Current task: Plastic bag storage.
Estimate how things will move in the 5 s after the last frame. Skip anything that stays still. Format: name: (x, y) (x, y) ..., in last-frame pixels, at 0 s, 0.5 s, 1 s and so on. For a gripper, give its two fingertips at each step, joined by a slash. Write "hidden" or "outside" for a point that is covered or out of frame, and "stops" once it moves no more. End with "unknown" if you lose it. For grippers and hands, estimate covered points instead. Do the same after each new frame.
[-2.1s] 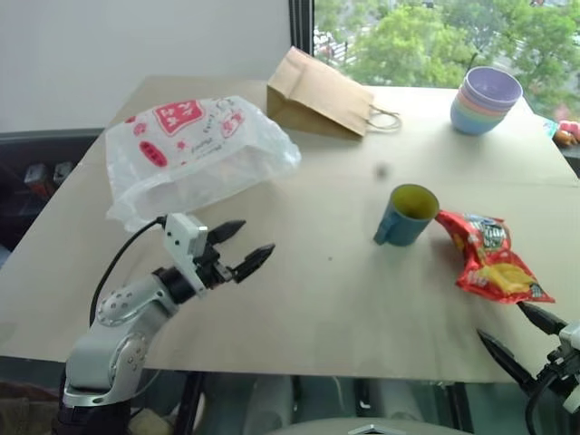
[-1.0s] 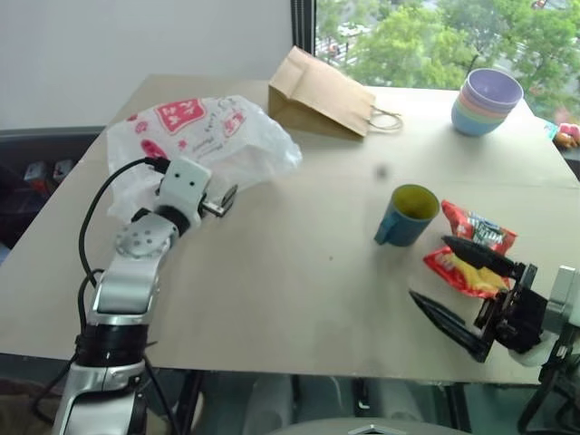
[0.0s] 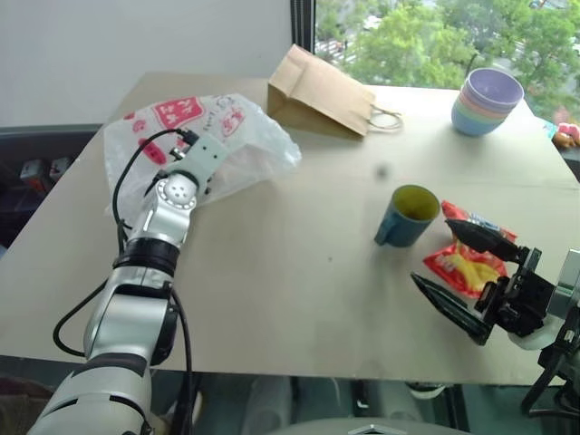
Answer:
white plastic bag with red print: (195, 158) (219, 161) (258, 173) (276, 176) (278, 175) (280, 175) (282, 173) (284, 171) (288, 170) (298, 165) (295, 170)
red chip packet: (471, 252) (471, 252) (469, 250) (472, 247) (489, 242) (506, 237) (478, 211) (416, 181) (322, 177) (284, 175) (279, 186)
left gripper: (198, 151)/(225, 169) (206, 138)/(214, 144) (253, 133)/(254, 137) (271, 133)/(272, 137) (273, 132)/(274, 136) (276, 132)/(277, 135) (279, 128)/(280, 132) (283, 123)/(284, 127) (292, 120)/(293, 123) (300, 122)/(302, 125) (293, 137)/(294, 141)
right gripper: (411, 273)/(445, 220) (409, 266)/(446, 219) (406, 258)/(444, 218) (415, 254)/(446, 223) (447, 242)/(468, 222) (479, 229)/(490, 220) (473, 207)/(480, 200) (432, 184)/(435, 177) (333, 174)/(339, 167) (270, 173)/(287, 154) (279, 198)/(302, 154)

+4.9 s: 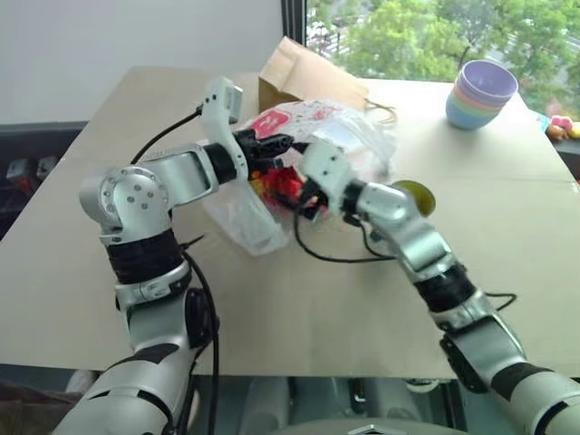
white plastic bag with red print: (295, 169) (295, 171) (294, 173) (291, 174) (291, 174) (291, 174) (292, 174) (287, 173) (266, 171) (260, 173) (259, 174)
red chip packet: (278, 186) (282, 187) (285, 188) (284, 190) (285, 193) (284, 196) (284, 199) (273, 186) (255, 177) (246, 170) (245, 169)
blue mug with yellow interior: (407, 215) (406, 213) (404, 212) (394, 207) (392, 204) (391, 207) (390, 210) (327, 171) (283, 157) (299, 162) (319, 170)
left gripper: (293, 137)/(294, 140) (294, 140)/(295, 143) (295, 142)/(295, 145) (287, 141)/(288, 143) (283, 143)/(284, 146) (279, 143)/(280, 146) (276, 143)/(277, 146) (283, 137)/(284, 139) (273, 143)/(274, 146) (266, 149)/(267, 152) (272, 150)/(273, 153)
right gripper: (270, 192)/(292, 145) (316, 223)/(344, 192) (362, 253)/(397, 238) (356, 213)/(383, 198) (359, 207)/(381, 193) (371, 216)/(386, 204) (383, 225)/(390, 214) (318, 184)/(325, 174) (265, 164)/(281, 147) (304, 187)/(331, 158) (341, 166)/(354, 151)

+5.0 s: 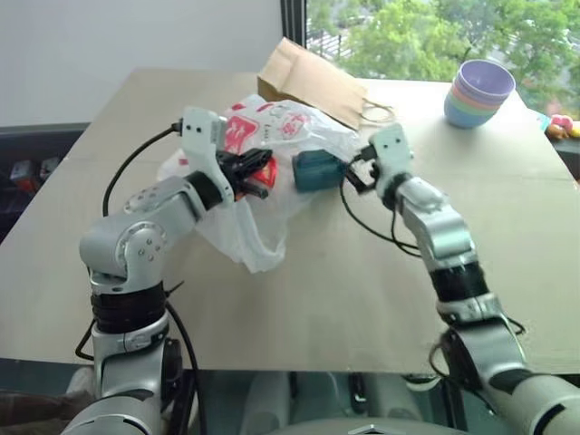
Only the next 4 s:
white plastic bag with red print: (259, 174) (260, 174) (250, 179) (262, 176) (258, 156) (253, 91) (340, 118) (349, 173) (349, 200)
red chip packet: (245, 169) (245, 169) (245, 169) (252, 167) (254, 169) (274, 167) (331, 153) hidden hidden
blue mug with yellow interior: (319, 170) (314, 163) (304, 165) (317, 165) (318, 163) (329, 141) (380, 132) hidden hidden
left gripper: (272, 150)/(273, 153) (269, 150)/(270, 154) (212, 227)/(227, 237) (243, 268)/(261, 273) (219, 184)/(224, 184) (72, 10)/(81, 10) (198, 59)/(202, 63) (211, 168)/(225, 179) (194, 235)/(223, 256)
right gripper: (341, 166)/(354, 151) (353, 146)/(358, 141) (359, 146)/(362, 141) (361, 152)/(366, 147) (375, 122)/(379, 117) (406, 13)/(409, 12) (497, 77)/(498, 73) (488, 212)/(504, 196) (489, 296)/(522, 265)

